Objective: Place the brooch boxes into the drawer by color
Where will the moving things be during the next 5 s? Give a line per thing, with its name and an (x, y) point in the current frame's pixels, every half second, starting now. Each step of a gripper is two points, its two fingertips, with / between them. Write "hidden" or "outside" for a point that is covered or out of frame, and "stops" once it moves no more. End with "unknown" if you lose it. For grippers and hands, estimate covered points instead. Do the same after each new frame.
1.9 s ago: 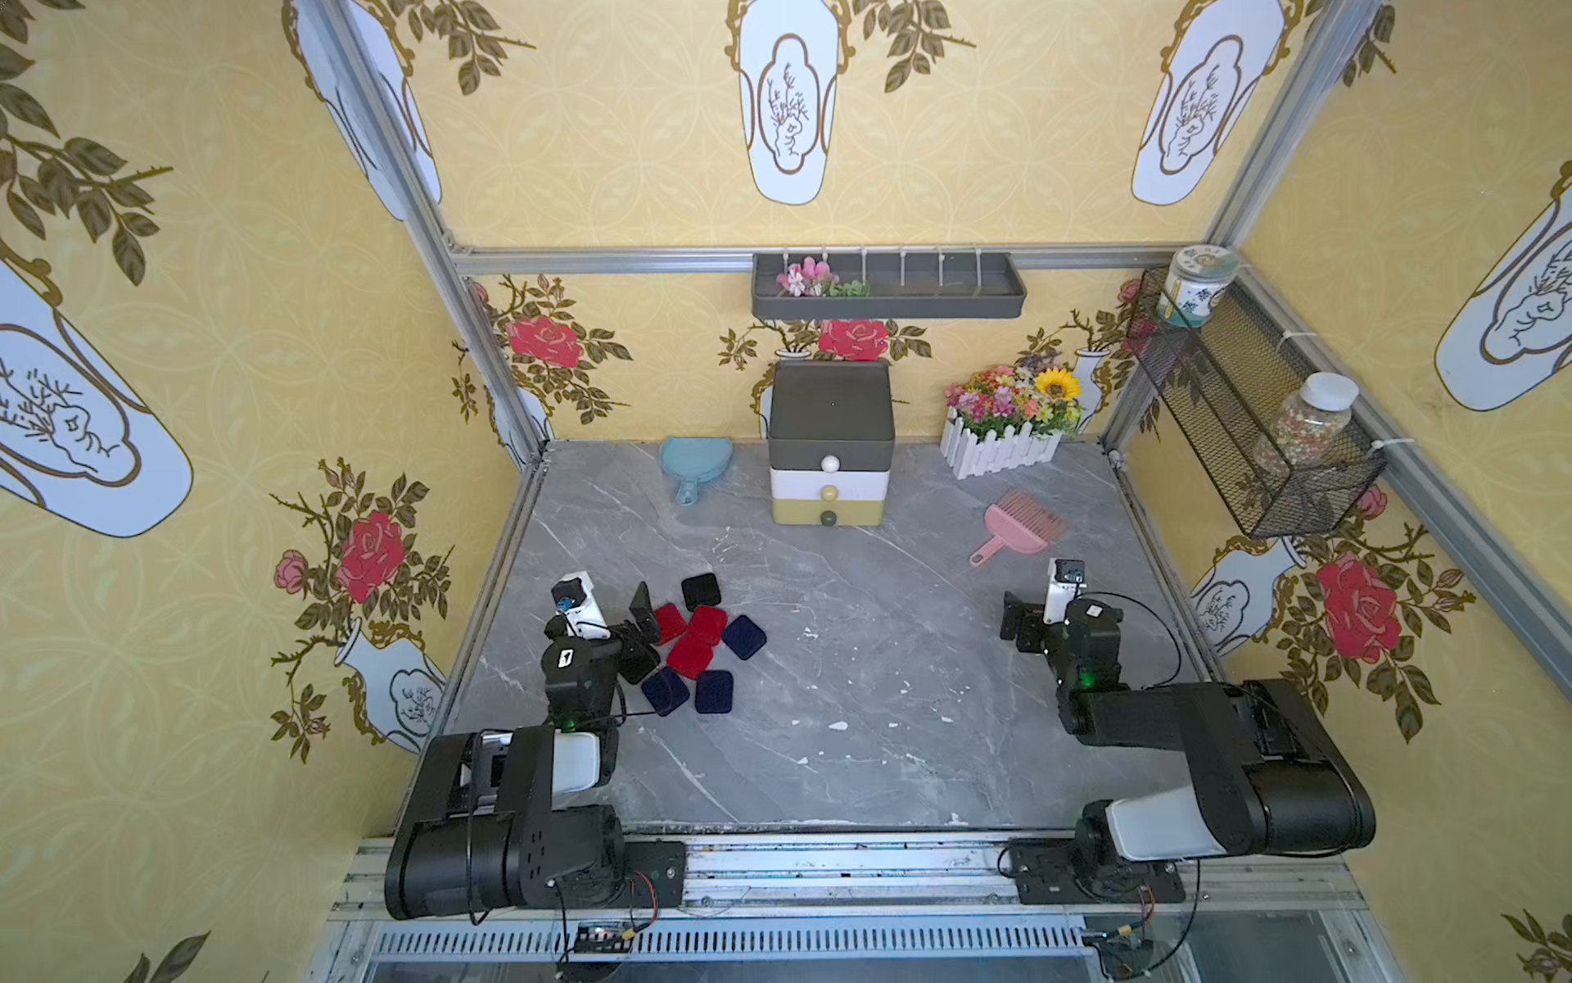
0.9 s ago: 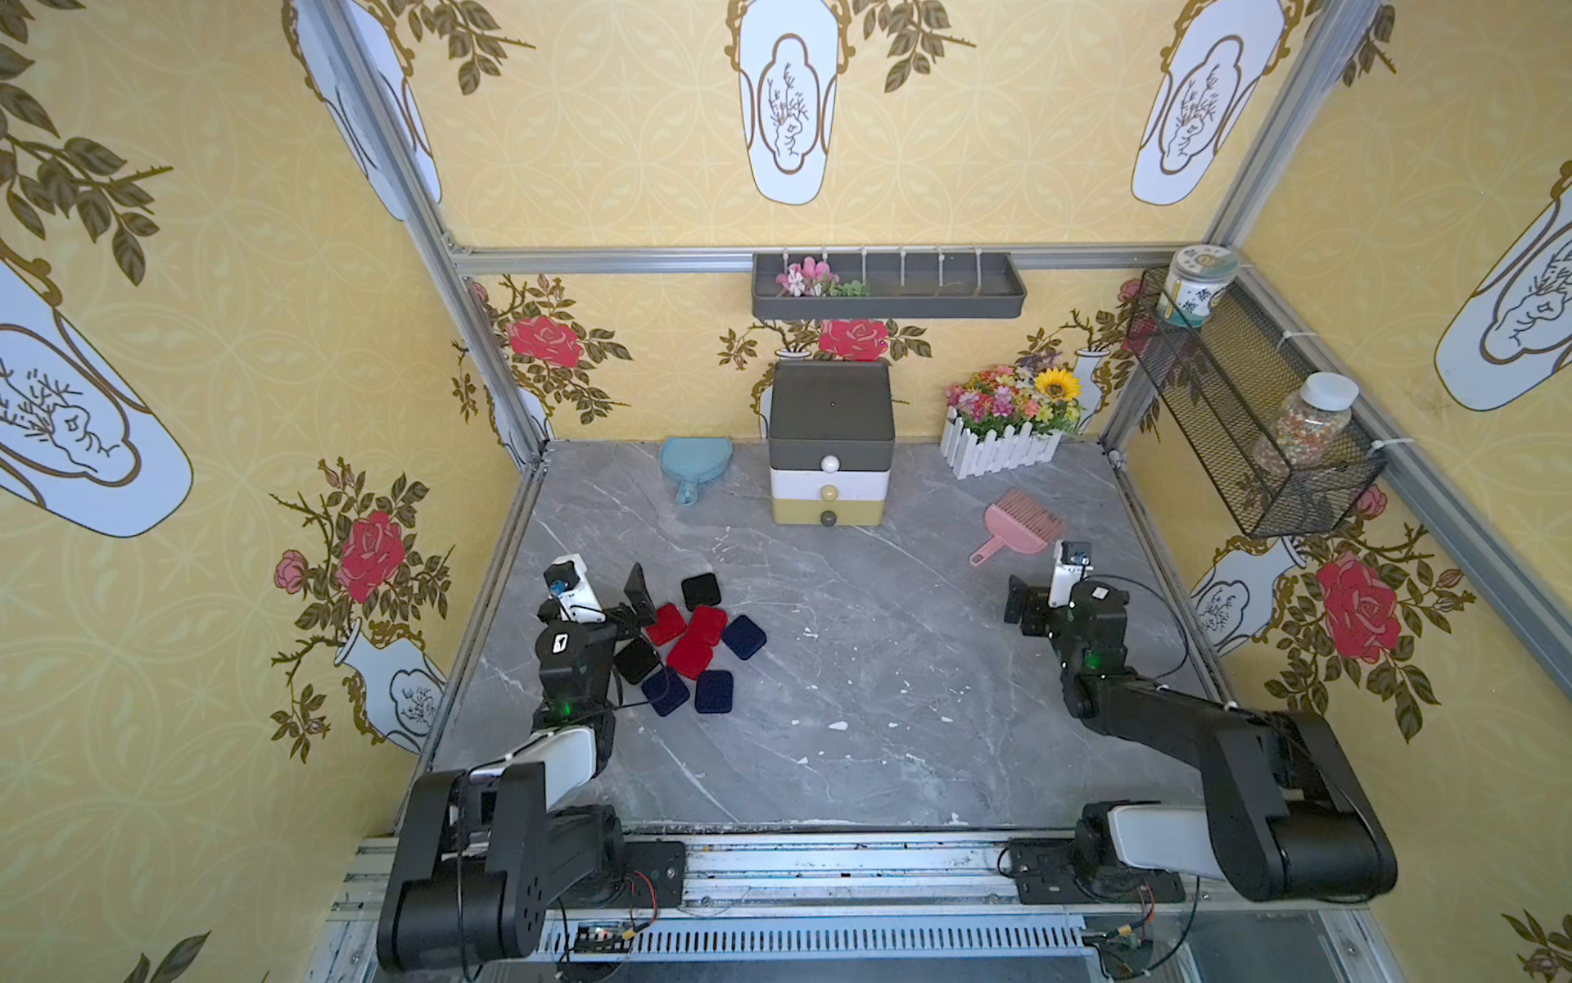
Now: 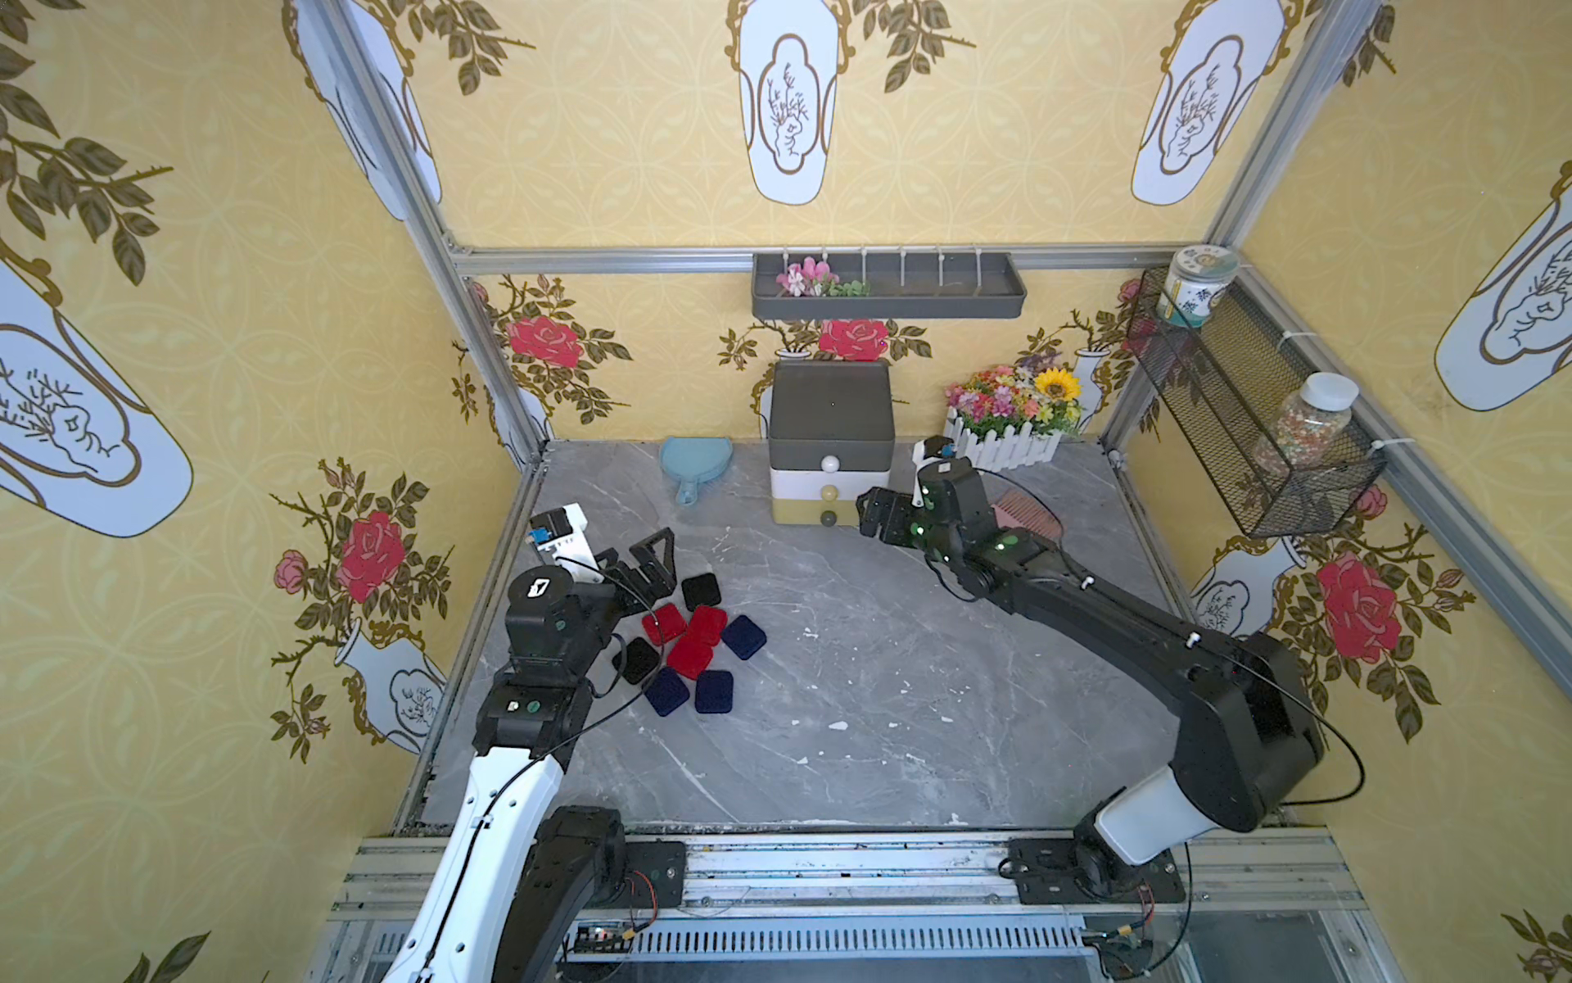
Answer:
dark grey drawer with white knob: (830, 437) (830, 437) (830, 437) (830, 437) (830, 443) (828, 460) (828, 478) stops
robot's left gripper: (616, 551)/(670, 532) (619, 566)/(674, 548) (621, 569)/(675, 550) (622, 569)/(676, 550) (623, 570)/(677, 550) (623, 570)/(676, 551) (621, 572)/(675, 553) (618, 576)/(672, 555) (588, 597)/(643, 559) (595, 656)/(640, 607) (602, 683)/(648, 636)
robot's right gripper: (859, 501)/(911, 511) (817, 483)/(854, 494) (810, 464)/(844, 476) (815, 461)/(839, 470) (822, 468)/(836, 472) (818, 498)/(833, 502) (820, 525)/(835, 527) (821, 534)/(837, 537) (807, 533)/(852, 537) (827, 570)/(876, 569) (837, 592)/(885, 590)

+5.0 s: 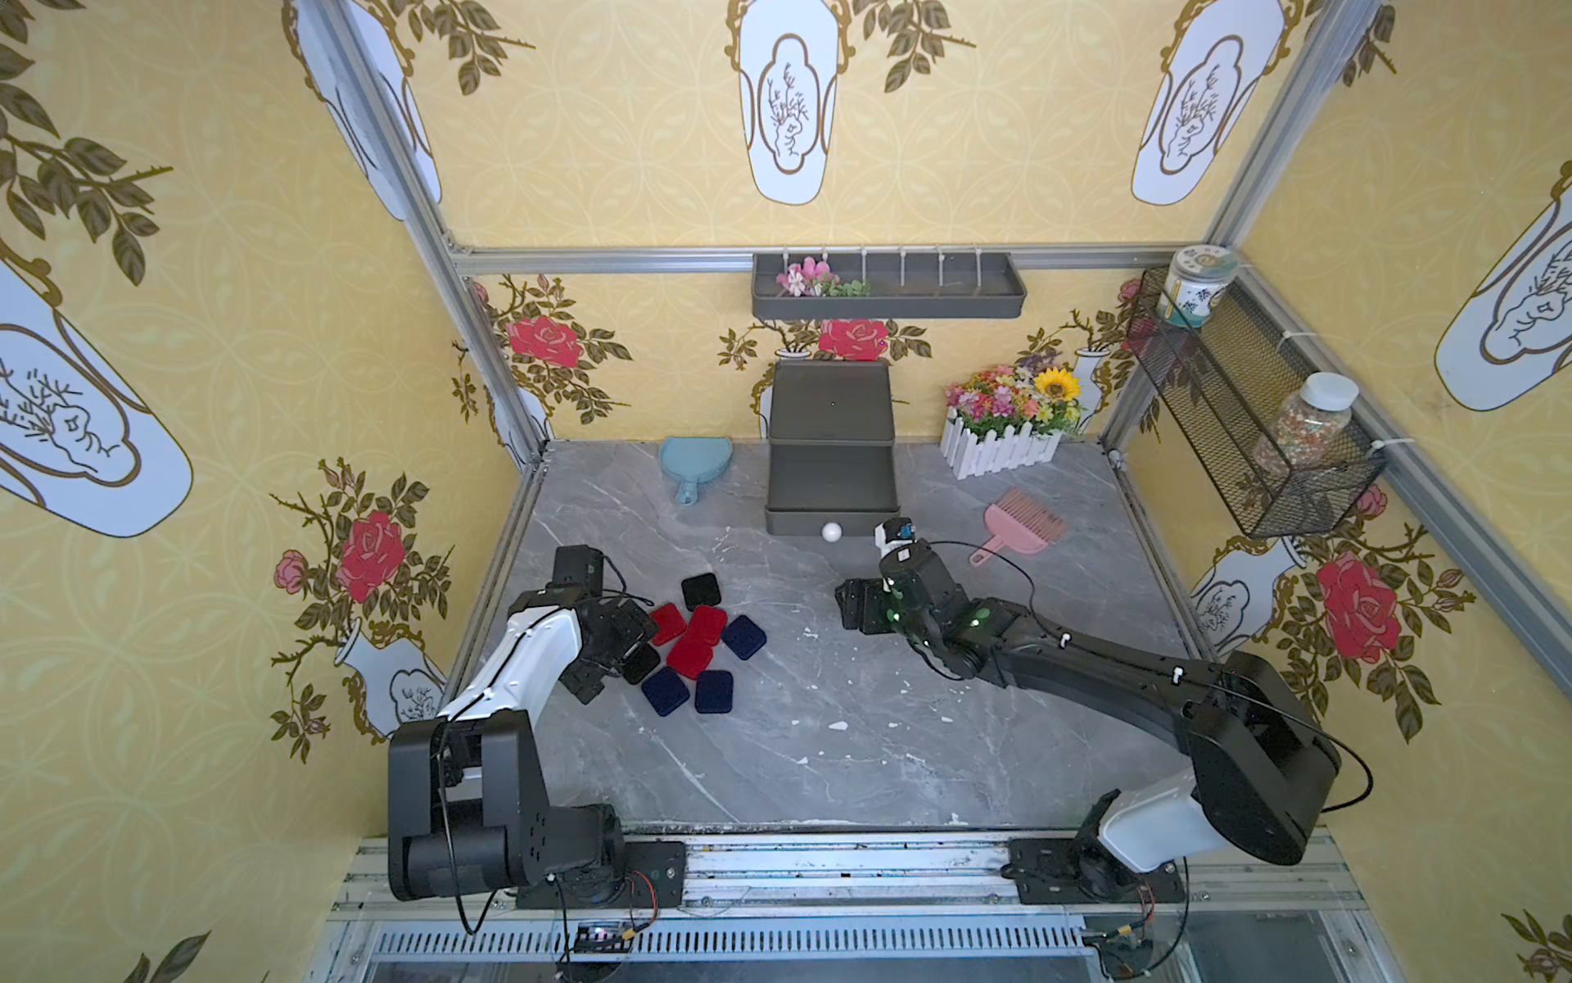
black brooch box: (636, 661) (636, 661) (636, 661) (634, 663) (634, 664) (634, 644) (673, 602) (709, 578) (730, 562) (755, 537) (781, 511)
robot's left gripper: (602, 683)/(648, 636) (606, 683)/(650, 639) (607, 682)/(650, 639) (603, 682)/(642, 644) (610, 671)/(641, 641) (614, 663)/(641, 636) (640, 592)/(669, 567) (692, 571)/(722, 549) (693, 573)/(723, 550) (693, 567)/(723, 544) (650, 558)/(703, 518)
robot's right gripper: (837, 592)/(885, 590) (841, 596)/(889, 595) (842, 598)/(889, 597) (840, 598)/(887, 598) (836, 595)/(884, 595) (834, 592)/(881, 591) (790, 599)/(828, 593) (721, 608)/(747, 600) (711, 591)/(734, 587) (713, 577)/(723, 576) (759, 539)/(770, 539)

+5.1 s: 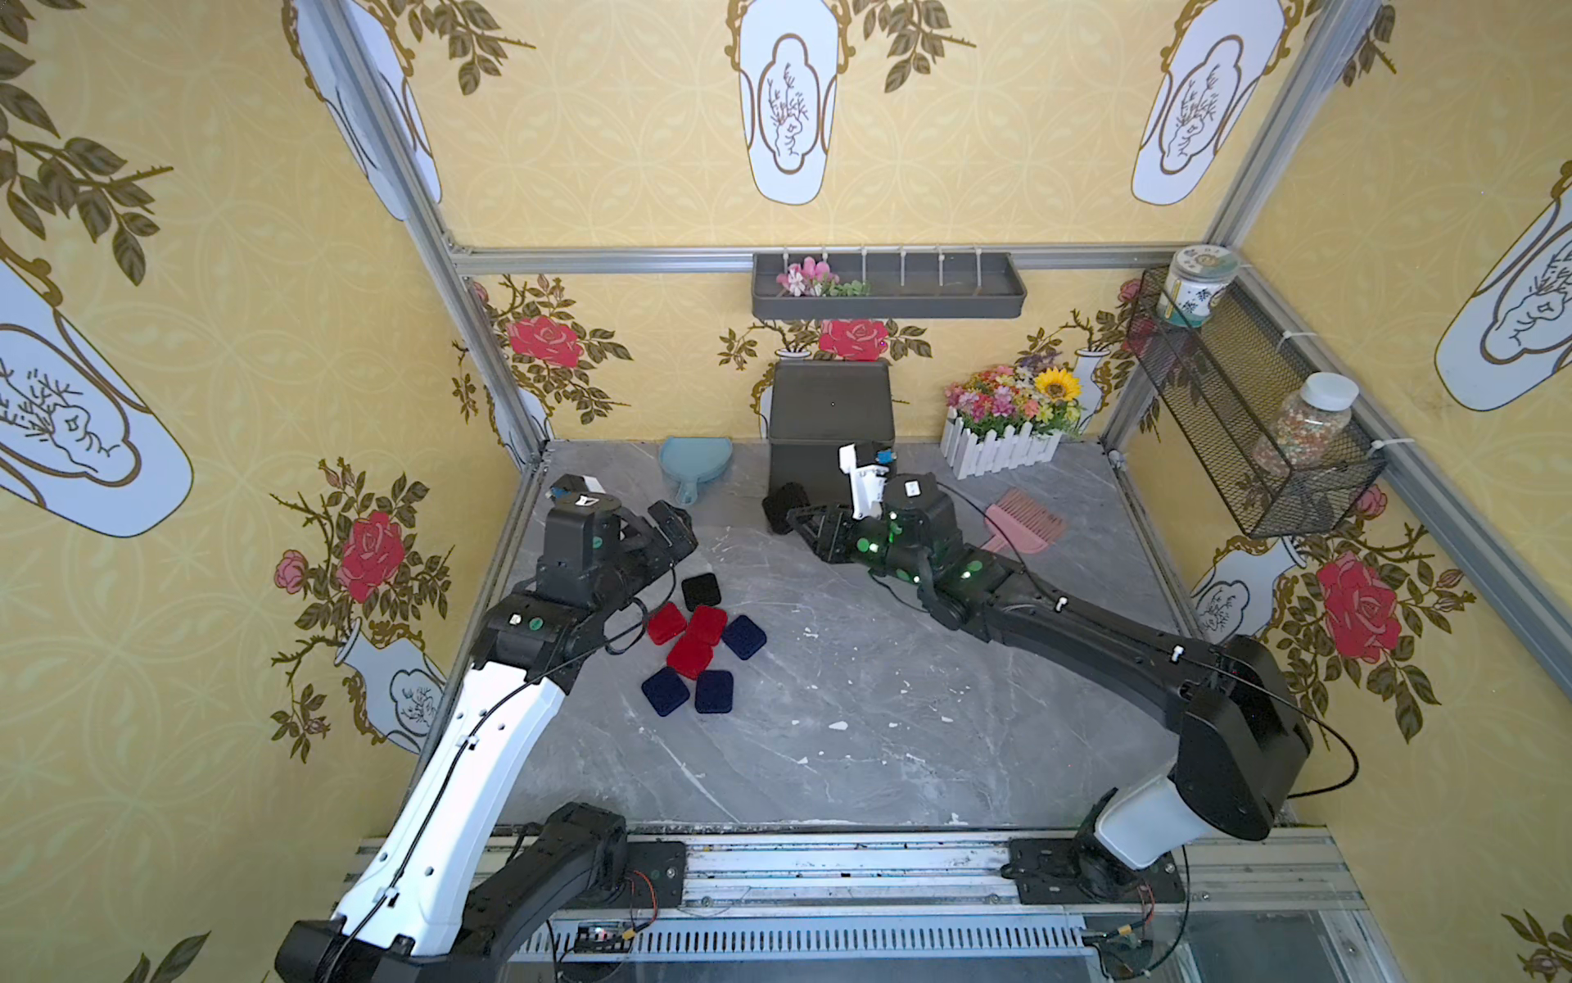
black brooch box: (786, 506) (811, 460) (801, 477) stops
black brooch box: (700, 590) (700, 590) (700, 590) (700, 590) (700, 590) (700, 590) (700, 590) (700, 590) (700, 590) (700, 578) (708, 532)
robot's left gripper: (634, 556)/(687, 516) (616, 568)/(673, 536) (611, 568)/(673, 541) (613, 567)/(675, 541) (616, 561)/(676, 534) (646, 570)/(703, 541) (674, 574)/(725, 551) (680, 590)/(727, 570) (687, 595)/(723, 580) (682, 580)/(716, 566) (692, 532)/(726, 515)
robot's right gripper: (787, 516)/(798, 517) (807, 462)/(819, 465) (790, 477)/(802, 481) (789, 480)/(812, 486) (796, 465)/(834, 474) (821, 465)/(869, 469) (881, 544)/(931, 544) (893, 559)/(945, 562) (893, 560)/(944, 563) (887, 562)/(938, 564) (823, 576)/(865, 574)

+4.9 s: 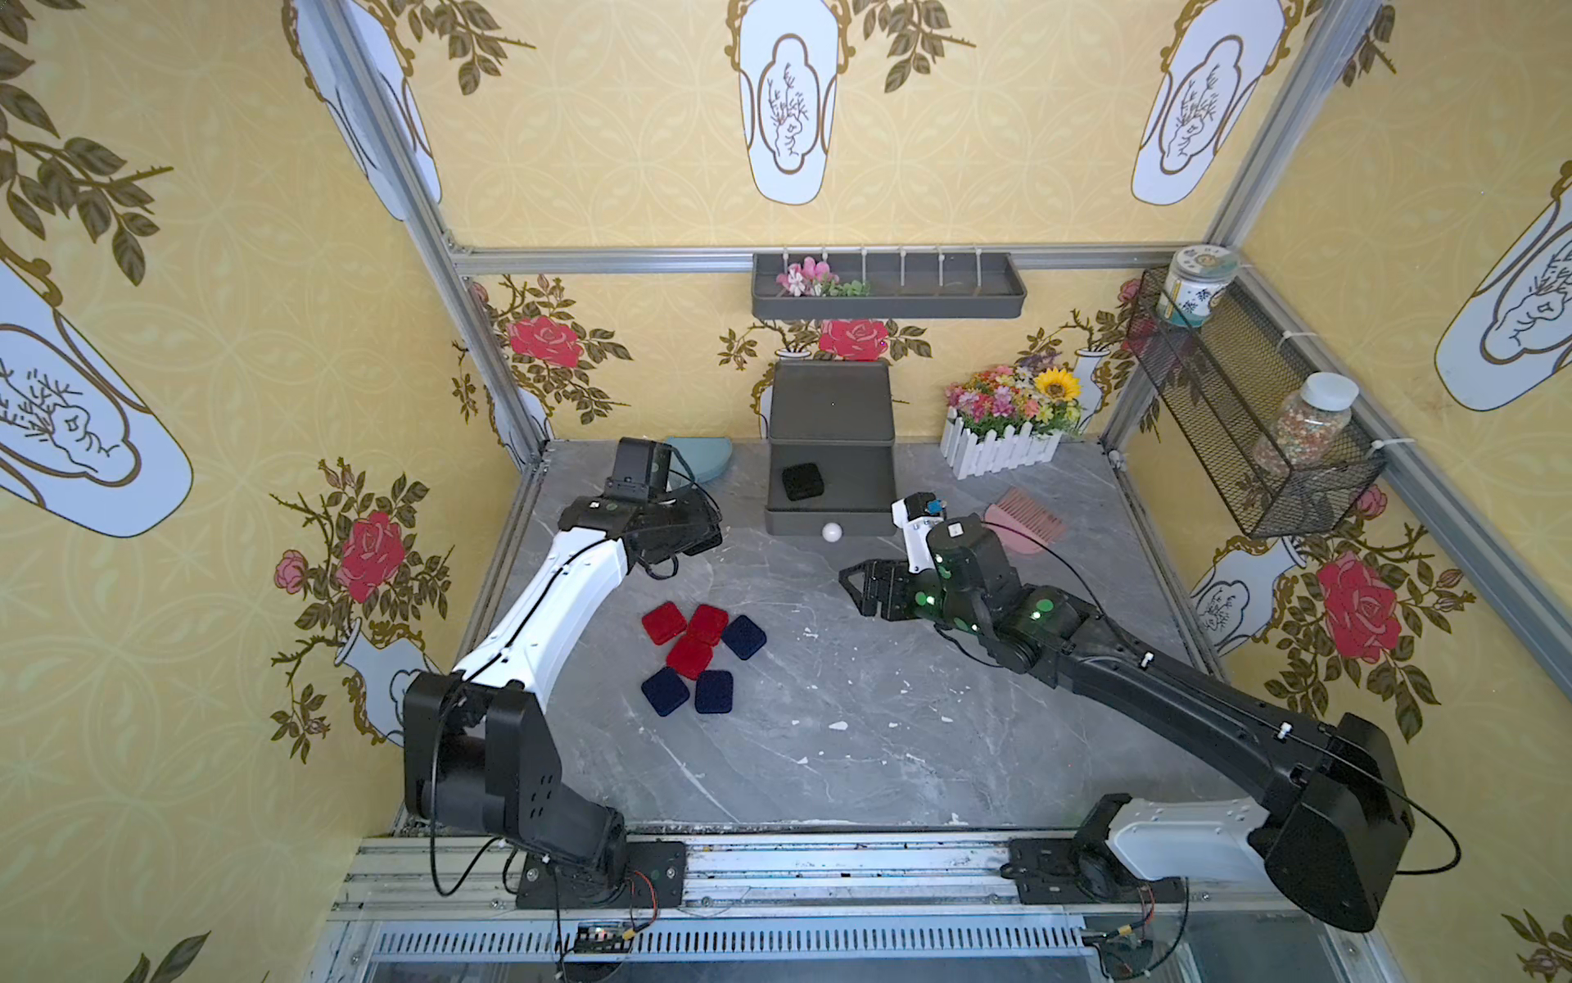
black brooch box: (700, 533) (742, 528) (747, 536) (754, 534) (801, 505) (846, 484) (850, 477) (842, 477) (857, 487) stops
robot's left gripper: (683, 536)/(717, 518) (725, 532)/(759, 515) (728, 540)/(760, 521) (728, 539)/(760, 521) (695, 536)/(749, 508) (632, 567)/(688, 541) stops
robot's right gripper: (840, 577)/(883, 576) (764, 564)/(798, 559) (745, 552)/(772, 548) (746, 543)/(758, 542) (778, 528)/(791, 527) (861, 473)/(874, 476) (845, 477)/(858, 480) (841, 476)/(854, 480) (835, 463)/(875, 472) (845, 491)/(854, 491) (867, 551)/(869, 551)

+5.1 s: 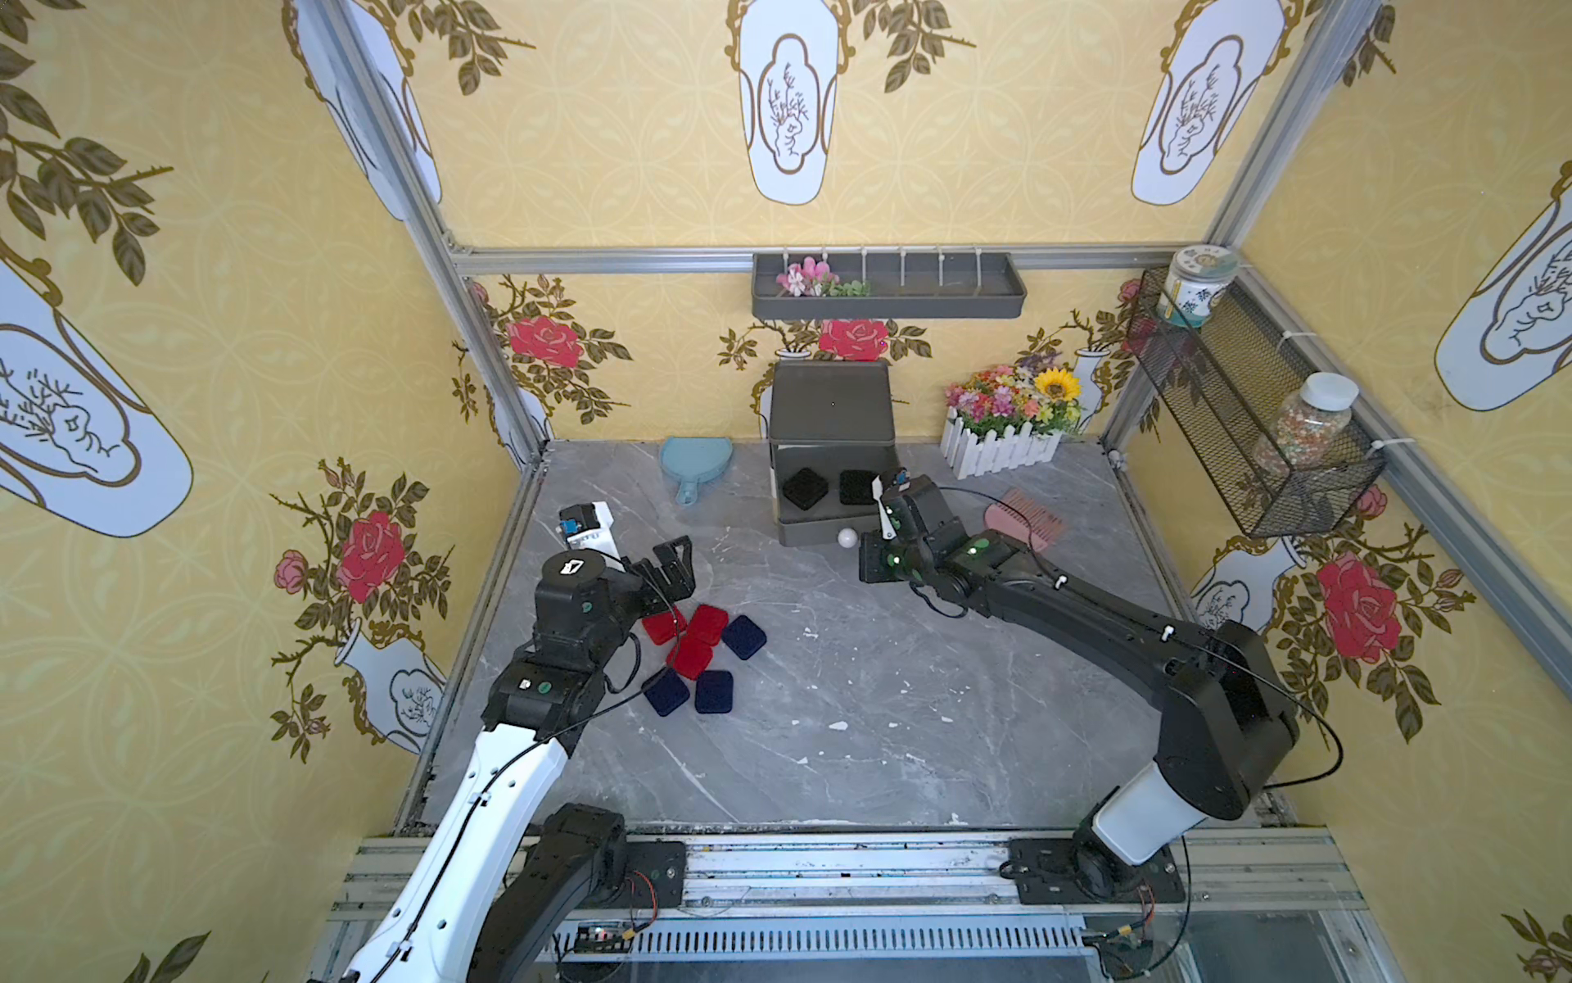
dark grey drawer with white knob: (840, 494) (830, 484) (828, 472) (828, 468) (830, 450) (830, 440) stops
black brooch box: (806, 489) (798, 477) (798, 464) (798, 461) (798, 447) hidden hidden hidden hidden hidden hidden
black brooch box: (857, 487) (852, 479) (850, 467) (850, 463) (852, 450) hidden hidden hidden hidden hidden hidden
robot's right gripper: (863, 550)/(865, 550) (843, 528)/(845, 528) (840, 513)/(842, 513) (859, 501)/(861, 501) (849, 482)/(851, 482) (841, 476)/(843, 475) (844, 475)/(847, 475) (852, 482)/(864, 482) (860, 525)/(889, 542) (836, 500)/(850, 523) (830, 491)/(842, 512)

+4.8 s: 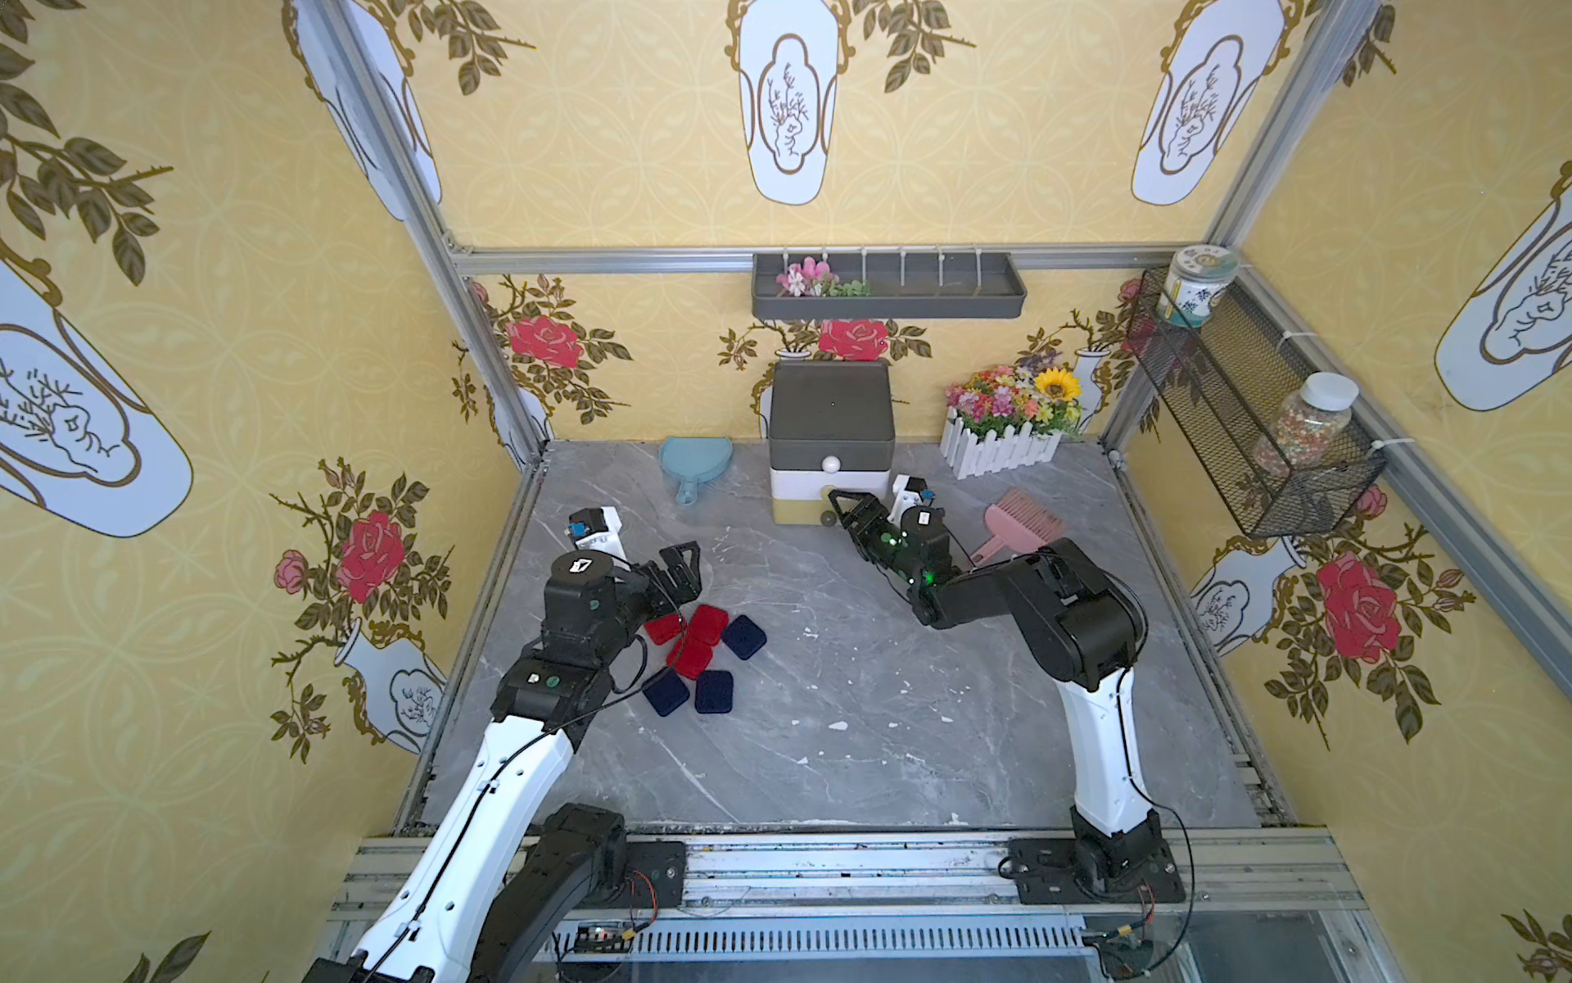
white drawer: (830, 467) (829, 466) (828, 465) (828, 466) (828, 469) (829, 483) (830, 502) (830, 513) stops
robot's right gripper: (831, 494)/(844, 516) (825, 485)/(836, 504) (823, 485)/(830, 497) (823, 484)/(829, 497) (824, 487)/(828, 496) (826, 511)/(830, 519) (828, 536)/(832, 545) (831, 550)/(834, 559) (826, 554)/(830, 563) (826, 557)/(834, 573) (821, 560)/(836, 583)

